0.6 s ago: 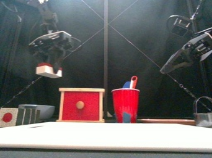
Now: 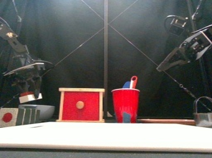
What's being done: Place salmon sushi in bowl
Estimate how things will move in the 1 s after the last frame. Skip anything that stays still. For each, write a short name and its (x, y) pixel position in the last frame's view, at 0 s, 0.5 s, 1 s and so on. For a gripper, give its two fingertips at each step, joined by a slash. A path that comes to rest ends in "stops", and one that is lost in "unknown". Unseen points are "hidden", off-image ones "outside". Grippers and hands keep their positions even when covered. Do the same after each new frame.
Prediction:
left gripper: (36, 99)/(26, 97) (43, 109)/(28, 110) (57, 76)/(52, 69)

